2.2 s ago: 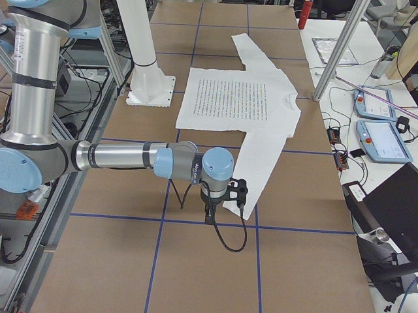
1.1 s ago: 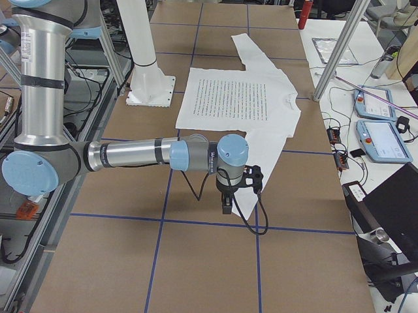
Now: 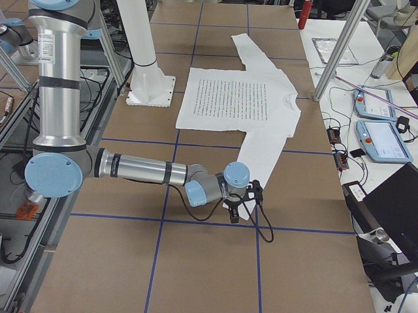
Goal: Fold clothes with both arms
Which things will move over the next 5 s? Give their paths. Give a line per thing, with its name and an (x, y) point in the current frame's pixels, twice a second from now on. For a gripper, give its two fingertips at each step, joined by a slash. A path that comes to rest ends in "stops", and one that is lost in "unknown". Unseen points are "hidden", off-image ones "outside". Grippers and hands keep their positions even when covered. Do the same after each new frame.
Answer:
white long-sleeved shirt: (245, 112) (245, 112) (245, 112) (245, 112) (245, 112) (245, 111) (245, 109) (245, 107) (244, 102) (243, 97) (242, 95)
robot's right gripper: (230, 198)/(233, 218) (235, 197)/(239, 216) (232, 201)/(236, 220) (233, 202)/(236, 218) (232, 203)/(235, 217) (234, 205)/(236, 212) (239, 196)/(239, 197) (249, 164)/(250, 165) (266, 108)/(266, 109) (263, 68)/(263, 69) (255, 62)/(255, 63)

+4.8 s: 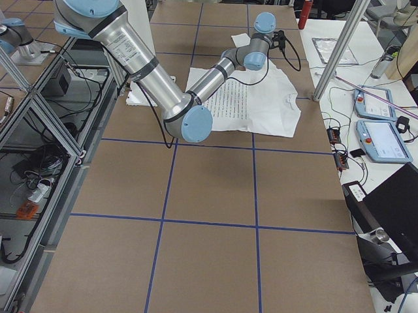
robot's left gripper: outside outside outside outside outside (243, 3)/(242, 8) (240, 20)/(241, 25) (241, 28)/(242, 33) (241, 33)/(242, 38) stops
robot's right gripper: (258, 60)/(258, 60) (252, 68)/(252, 69) (246, 71)/(246, 71) (248, 68)/(248, 70) (249, 61)/(250, 71) (249, 64)/(250, 76) (254, 71)/(255, 82) (254, 84)/(256, 97) (253, 88)/(255, 102) stops

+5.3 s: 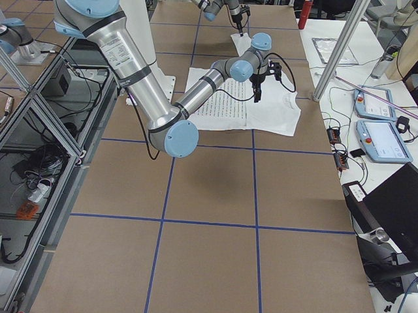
robot's left gripper: (241, 36)/(241, 37) (242, 35)/(242, 35) (252, 36)/(252, 36) (261, 36)/(261, 36) (257, 37)/(257, 37) (247, 58)/(247, 58) (241, 89)/(241, 89) (226, 103)/(228, 105) (223, 94)/(227, 97) (223, 69)/(224, 73) (222, 52)/(222, 57)
robot's right gripper: (254, 88)/(256, 102) (254, 92)/(256, 106) (250, 107)/(253, 121) (243, 135)/(247, 150) (240, 148)/(245, 164) (241, 151)/(245, 168) (241, 151)/(244, 168) (240, 148)/(243, 164) (240, 143)/(243, 160) (232, 129)/(233, 145) (212, 120)/(211, 135)

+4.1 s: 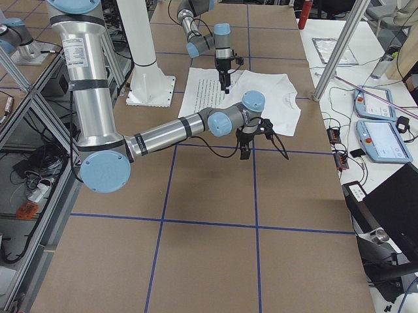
robot's left gripper: (223, 91)/(227, 94) (223, 66)/(224, 70) (222, 51)/(221, 55) (221, 47)/(220, 52) (221, 47)/(220, 52) (220, 47)/(220, 52) (220, 47)/(220, 51) (220, 47)/(219, 52) (216, 51)/(216, 55) (198, 60)/(198, 66) (191, 65)/(191, 71)
robot's right gripper: (239, 141)/(242, 158) (230, 127)/(231, 143) (208, 119)/(207, 133) (189, 117)/(187, 130) (183, 120)/(181, 132) (182, 121)/(181, 131) (181, 123)/(180, 130) (180, 123)/(180, 123) (184, 118)/(183, 118) (185, 116)/(185, 116) (185, 115)/(185, 115)

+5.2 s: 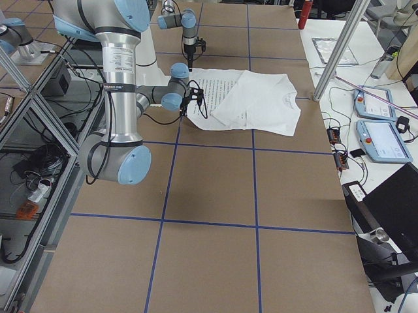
white long-sleeved shirt: (242, 101) (242, 101) (242, 101) (242, 101) (247, 101) (251, 100) (256, 100) (261, 99) (265, 99) stops
robot's left gripper: (191, 66)/(190, 72) (191, 67)/(191, 72) (191, 67)/(191, 73) (190, 71)/(190, 72) (192, 69)/(192, 69) (209, 57)/(209, 57) (228, 48)/(228, 49) (247, 52)/(247, 52) (263, 56)/(263, 56) (273, 60)/(273, 61) (277, 64)/(277, 64)
robot's right gripper: (185, 115)/(185, 115) (186, 115)/(186, 116) (186, 116)/(186, 116) (186, 116)/(186, 117) (189, 115)/(189, 116) (203, 108)/(202, 108) (223, 101)/(223, 101) (246, 102)/(246, 103) (264, 103)/(264, 104) (276, 109)/(276, 109) (287, 113)/(287, 113)

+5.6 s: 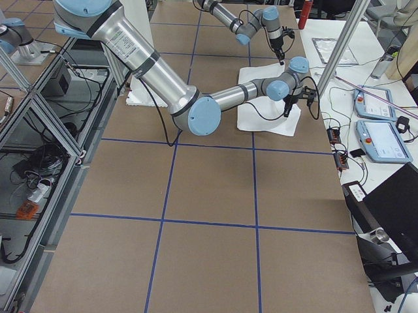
white long-sleeved shirt: (268, 100) (268, 101) (268, 102) (268, 102) (268, 102) (268, 102) (268, 102) (268, 102) (255, 108) (234, 118) (217, 126)
robot's left gripper: (281, 65)/(281, 66) (281, 66)/(282, 66) (279, 60)/(283, 65) (274, 53)/(278, 59) (273, 53)/(278, 58) (273, 53)/(278, 58) (273, 52)/(278, 58) (273, 53)/(277, 58) (272, 51)/(276, 57) (267, 49)/(271, 54) (259, 47)/(263, 53)
robot's right gripper: (286, 116)/(285, 116) (285, 115)/(284, 119) (277, 111)/(276, 122) (246, 116)/(245, 129) (236, 123)/(234, 134) (240, 123)/(239, 133) (240, 123)/(239, 133) (240, 126)/(240, 127) (238, 123)/(238, 124) (210, 128)/(210, 129) (163, 123)/(163, 124)

